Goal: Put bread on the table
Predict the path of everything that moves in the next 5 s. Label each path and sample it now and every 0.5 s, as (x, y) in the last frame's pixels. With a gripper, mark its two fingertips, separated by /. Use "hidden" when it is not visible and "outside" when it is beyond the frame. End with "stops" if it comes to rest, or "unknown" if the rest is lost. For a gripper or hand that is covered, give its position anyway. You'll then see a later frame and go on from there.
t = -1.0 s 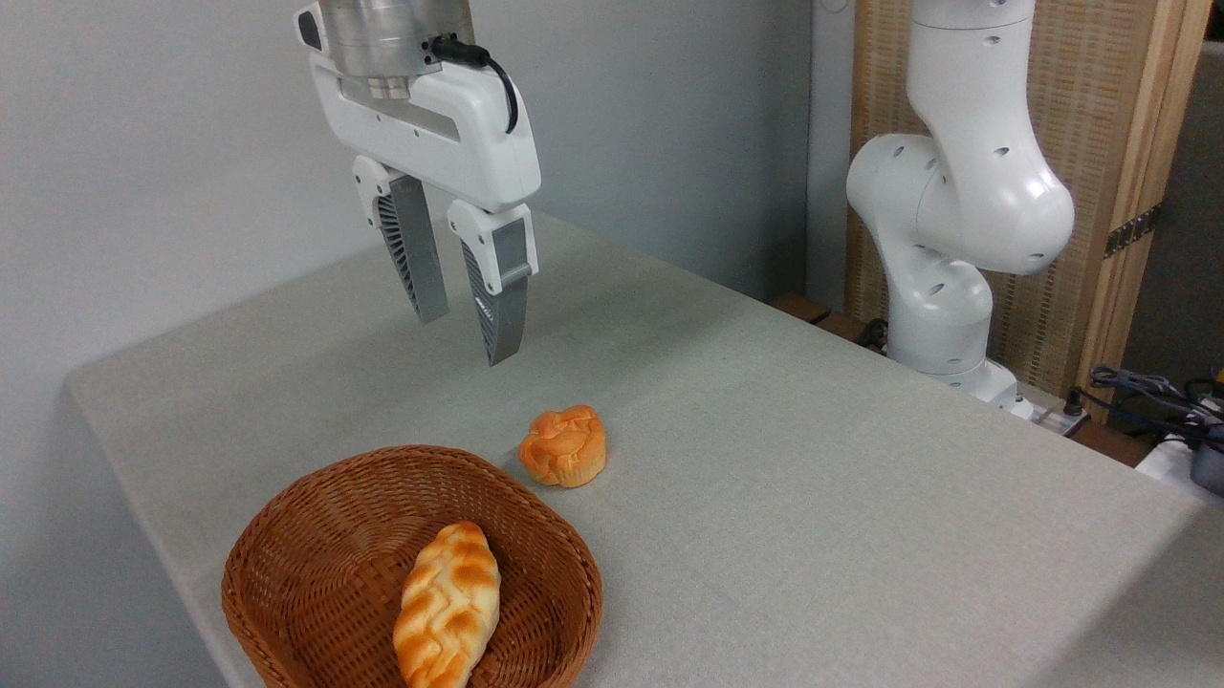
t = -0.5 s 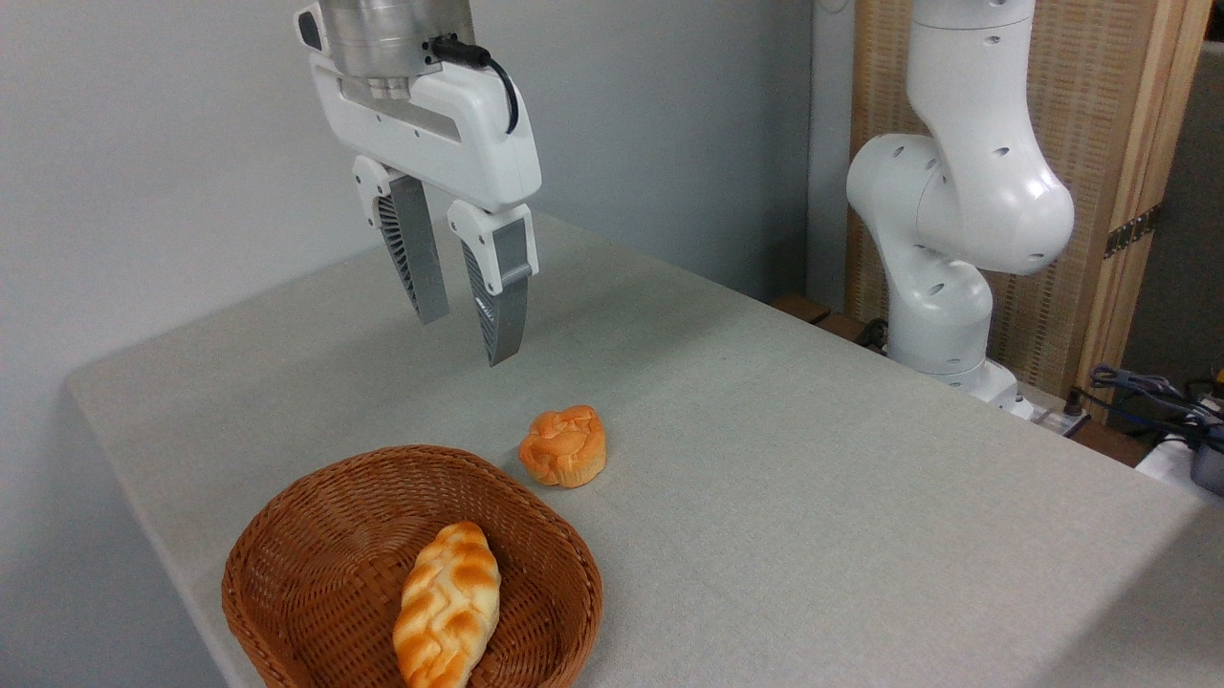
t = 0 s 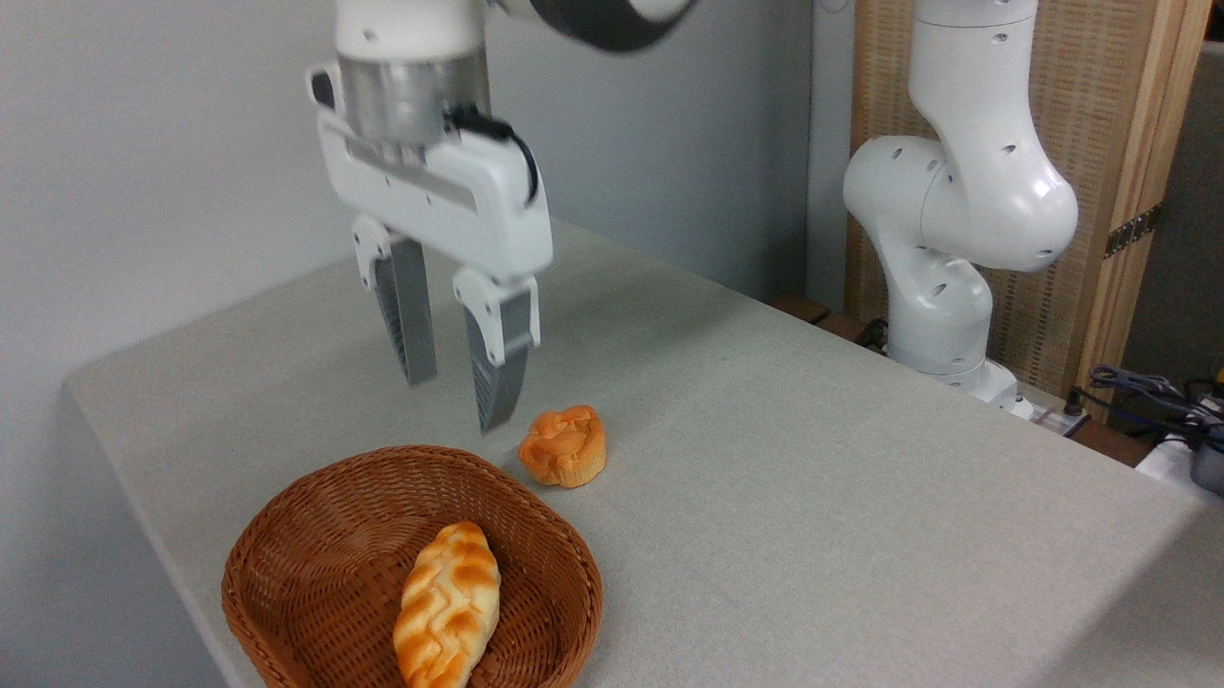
braided bread loaf: (447, 612) (447, 612) (447, 612) (447, 613) (445, 613) (441, 554) (529, 461) (679, 477) (713, 519) (727, 535) (727, 535)
robot gripper: (421, 380)/(493, 426) (413, 476)/(488, 526) (419, 512)/(487, 560) (425, 548)/(486, 595) (431, 575)/(477, 610) (435, 519)/(462, 539) (522, 427)/(546, 445) (663, 442)/(685, 465) (644, 425)/(680, 462) (555, 345)/(615, 394) (458, 314)/(527, 359)

